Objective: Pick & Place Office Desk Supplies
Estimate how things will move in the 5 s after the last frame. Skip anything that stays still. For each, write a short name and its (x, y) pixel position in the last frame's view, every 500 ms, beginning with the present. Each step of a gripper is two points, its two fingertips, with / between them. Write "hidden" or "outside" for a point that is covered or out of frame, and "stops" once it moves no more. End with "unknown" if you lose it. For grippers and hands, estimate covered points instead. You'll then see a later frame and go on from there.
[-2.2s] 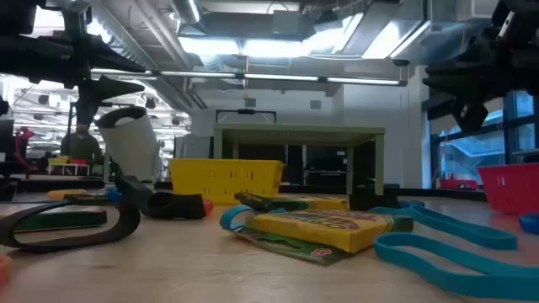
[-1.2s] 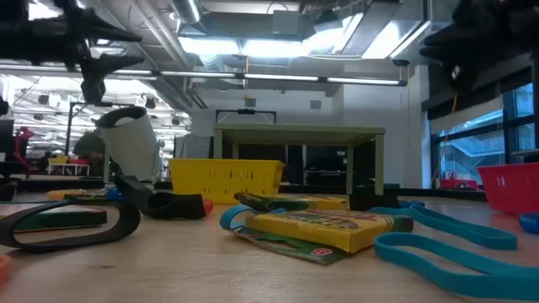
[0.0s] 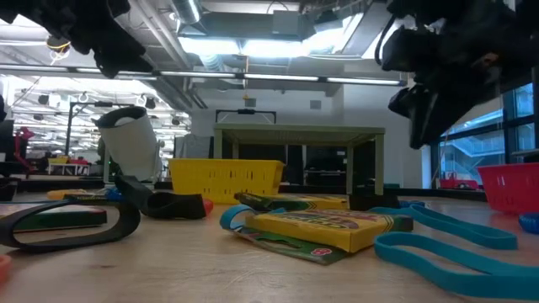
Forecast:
blue plastic ring: (411, 205) (411, 205) (411, 199) (411, 193) (445, 172) (512, 136) hidden hidden hidden hidden hidden
right gripper: (413, 147)/(419, 148) (409, 194)/(433, 194) (413, 189)/(430, 190) (416, 185)/(426, 185) (451, 163)/(458, 163) (521, 127)/(527, 128) (537, 138)/(537, 138) (526, 136)/(531, 136) (515, 133)/(525, 133) (520, 187)/(533, 188) (520, 207)/(533, 209)

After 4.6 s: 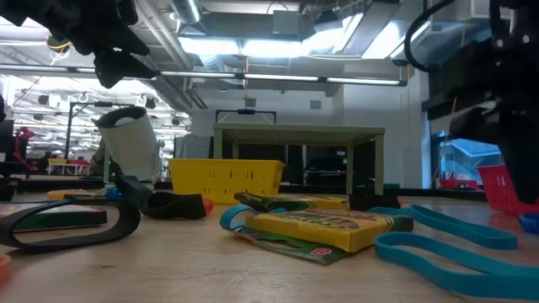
blue plastic ring: (535, 223) (531, 219) (526, 181) (524, 126) hidden hidden hidden hidden hidden hidden hidden
black rubber band: (374, 203) (374, 203) (374, 203) (374, 203) (374, 203) (374, 203) (374, 203) (373, 202) (359, 181) (324, 129) (276, 89)
left gripper: (150, 52)/(157, 75) (148, 51)/(156, 75) (147, 51)/(156, 75) (149, 47)/(156, 72) (153, 43)/(159, 68) (158, 47)/(164, 71) (163, 50)/(168, 74) (163, 50)/(169, 74) (164, 49)/(170, 73) (166, 45)/(172, 70) (178, 44)/(184, 66)
right gripper: (522, 200)/(535, 202) (520, 209)/(532, 211) (520, 178)/(530, 180) (528, 125)/(533, 125) (518, 129)/(519, 129) (464, 135)/(467, 136) (410, 141)/(416, 142) (390, 180)/(398, 181) (364, 183)/(373, 184) (329, 130)/(336, 132) (278, 88)/(283, 91)

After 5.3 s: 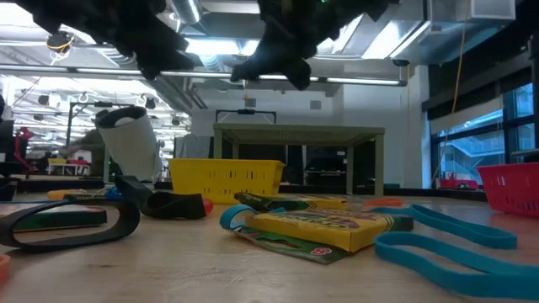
black rubber band: (244, 72) (230, 53) (217, 40) (204, 27) (207, 30) (222, 39) (225, 69) (224, 106) (222, 144) hidden hidden
left gripper: (189, 45)/(195, 64) (211, 32)/(219, 58) (209, 26)/(216, 46) (206, 21)/(212, 34) (213, 29)/(215, 32) (222, 37)/(222, 42) (224, 68)/(223, 72) (224, 107)/(221, 110) (224, 146)/(220, 148) (215, 150)/(210, 154) (121, 139)/(116, 141)
right gripper: (243, 70)/(247, 75) (224, 51)/(228, 56) (213, 37)/(216, 42) (202, 24)/(205, 29) (206, 22)/(210, 36) (232, 38)/(234, 61) (254, 34)/(256, 57) (276, 22)/(277, 42) (298, 9)/(298, 27) (301, 8)/(302, 26) (303, 10)/(304, 28)

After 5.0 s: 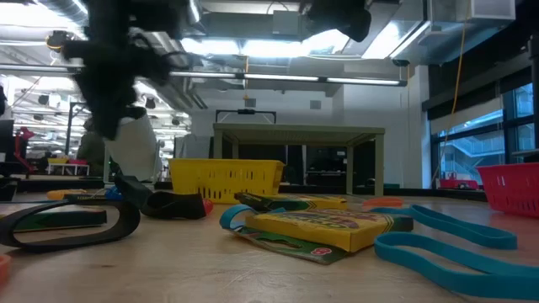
yellow plastic ring: (67, 194) (67, 194) (67, 194) (67, 194) (68, 178) (97, 128) (183, 29) (210, 7) hidden hidden hidden
left gripper: (115, 138)/(109, 140) (74, 174)/(64, 175) (66, 191)/(57, 192) (63, 197)/(57, 198) (63, 180)/(56, 181) (95, 123)/(89, 125) (182, 14)/(180, 19) (209, 0)/(207, 3) (228, 0)/(226, 0) (228, 0)/(227, 0) (213, 14)/(215, 16)
right gripper: (303, 10)/(304, 28) (303, 9)/(304, 27) (304, 9)/(305, 27) (306, 10)/(307, 28) (314, 12)/(315, 29) (313, 0)/(315, 8) outside outside outside outside outside

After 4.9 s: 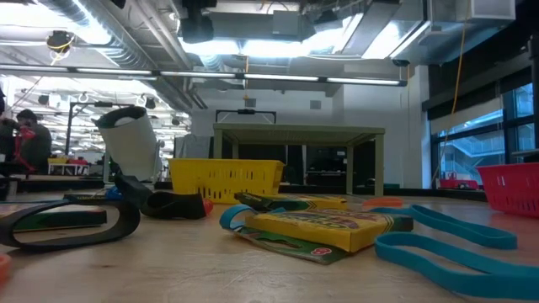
yellow plastic ring: hidden (425, 43) (454, 64) (489, 90) (511, 98) (532, 118) hidden hidden hidden hidden hidden
yellow and green crayon box: (99, 199) (99, 199) (99, 199) (99, 199) (99, 199) (99, 199) (99, 199) (101, 198) (107, 191) (102, 190) hidden
left gripper: (222, 0)/(226, 0) (177, 72)/(174, 79) (151, 124)/(147, 129) (131, 173)/(126, 171) (130, 193)/(121, 189) (140, 193)/(130, 189) (134, 197)/(125, 194) (132, 197)/(124, 195) (133, 190)/(125, 189) (127, 187)/(119, 186) outside
right gripper: outside (420, 38)/(427, 40) (448, 60)/(455, 62) (483, 87)/(490, 89) (503, 97)/(511, 98) (531, 114)/(533, 115) (537, 135)/(537, 135) (537, 138)/(537, 138) (537, 124)/(537, 124) outside outside

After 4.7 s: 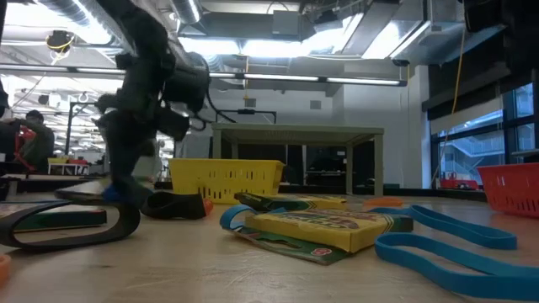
blue plastic ring: (120, 195) (125, 196) (130, 197) (135, 198) stops
black rubber band: (131, 192) (125, 194) (119, 196) (114, 197) stops

